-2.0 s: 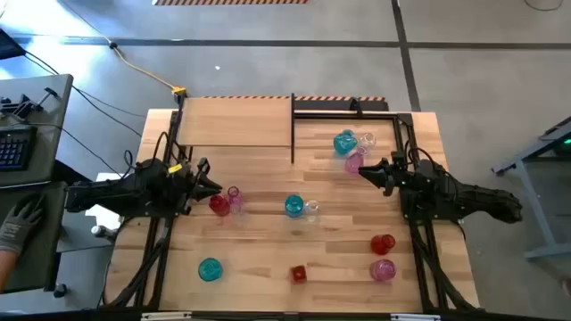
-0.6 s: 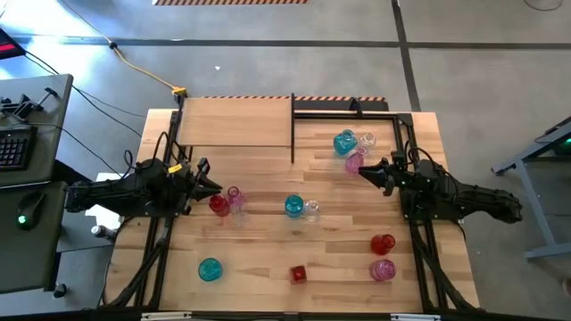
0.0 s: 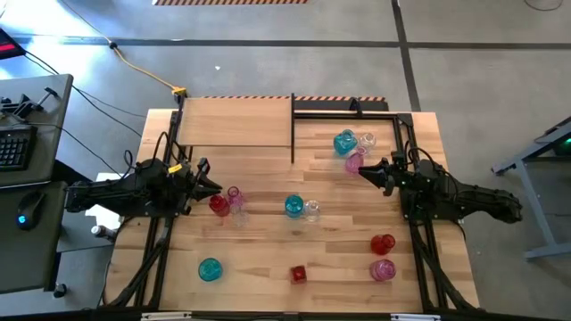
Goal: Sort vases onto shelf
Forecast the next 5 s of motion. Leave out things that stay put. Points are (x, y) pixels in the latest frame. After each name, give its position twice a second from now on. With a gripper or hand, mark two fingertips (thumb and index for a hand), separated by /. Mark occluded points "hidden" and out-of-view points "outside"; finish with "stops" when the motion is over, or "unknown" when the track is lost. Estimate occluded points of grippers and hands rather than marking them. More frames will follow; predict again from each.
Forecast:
robot's left gripper: (222, 190)/(221, 192) (222, 190)/(221, 192) (223, 189)/(222, 191) (224, 181)/(224, 182) (225, 175)/(224, 177) (226, 179)/(226, 181) (221, 178)/(220, 179) (216, 173)/(216, 175) (220, 170)/(220, 172) (225, 177)/(226, 179) (230, 184)/(230, 186)

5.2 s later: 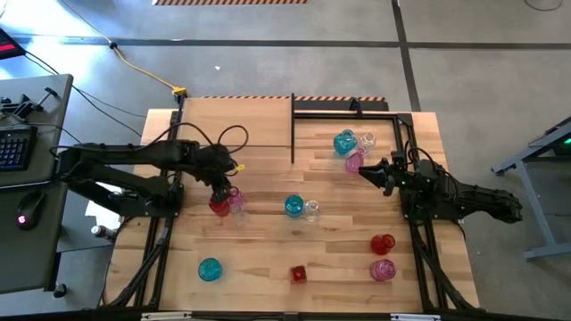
pink glass vase: (235, 199) (235, 199) (235, 199) (234, 196) (234, 194) (234, 192) (224, 178) (213, 163) (208, 141) (206, 123) (204, 110)
robot's left gripper: (231, 185)/(231, 187) (232, 184)/(234, 189) (232, 185)/(235, 191) (233, 187)/(234, 190) (233, 188)/(233, 189) (229, 185)/(229, 185) (221, 174)/(221, 175) (209, 159)/(209, 160) (203, 137)/(204, 138) (201, 118)/(202, 119) (197, 106)/(198, 107)

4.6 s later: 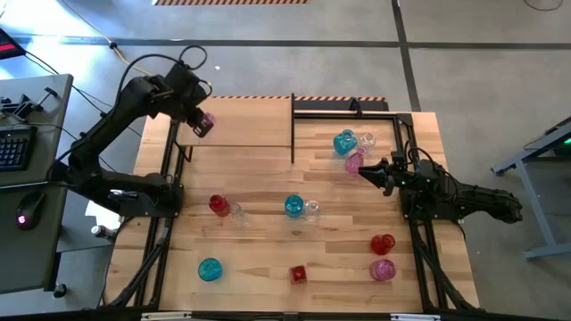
pink glass vase: (205, 119) (203, 108) (204, 97) (203, 95) (203, 95) (203, 96) stops
gloved hand: outside outside outside outside (157, 314)/(147, 302) (161, 310)/(148, 295) (161, 309)/(150, 292) (166, 307)/(155, 288) (165, 299)/(155, 281) (164, 293)/(155, 275) (164, 293)/(154, 275)
robot's left gripper: (200, 116)/(201, 117) (197, 105)/(198, 105) (199, 95)/(200, 95) (197, 90)/(198, 90) (197, 88)/(198, 88) (196, 90)/(197, 90) (195, 91)/(196, 91) stops

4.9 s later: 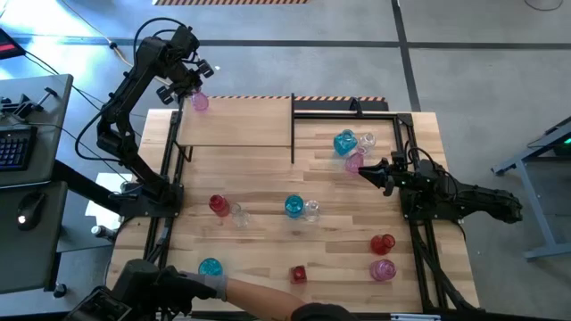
gloved hand: (164, 292)/(154, 275) (163, 294)/(152, 276) (161, 295)/(150, 278) (156, 299)/(145, 283) outside outside outside outside outside outside outside
robot's left gripper: (192, 94)/(195, 92) (191, 95)/(196, 91) (191, 92)/(196, 88) (190, 87)/(195, 84) (199, 77)/(205, 75) (225, 88)/(229, 91) (247, 118)/(249, 122) (261, 138)/(263, 144) (274, 162)/(276, 167) (279, 178)/(281, 183) (277, 180)/(278, 185)

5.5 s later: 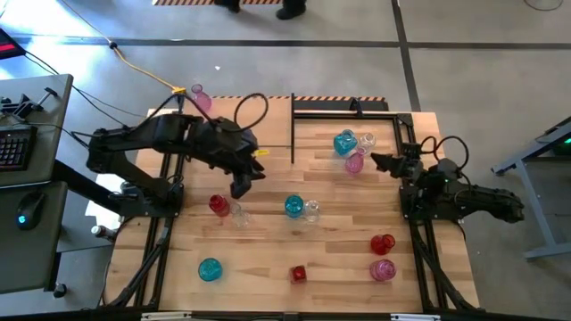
robot's left gripper: (263, 169)/(265, 175) (260, 160)/(261, 166) (260, 157)/(262, 163) (260, 157)/(262, 163) stops
robot's right gripper: (376, 155)/(371, 155) (380, 154)/(378, 149) (374, 149)/(375, 143) (381, 139)/(383, 133) (373, 129)/(376, 123) (352, 136)/(354, 131) (333, 157)/(334, 152) (322, 171)/(323, 167) (311, 184)/(313, 180) (301, 191)/(303, 187) (298, 197)/(300, 192)

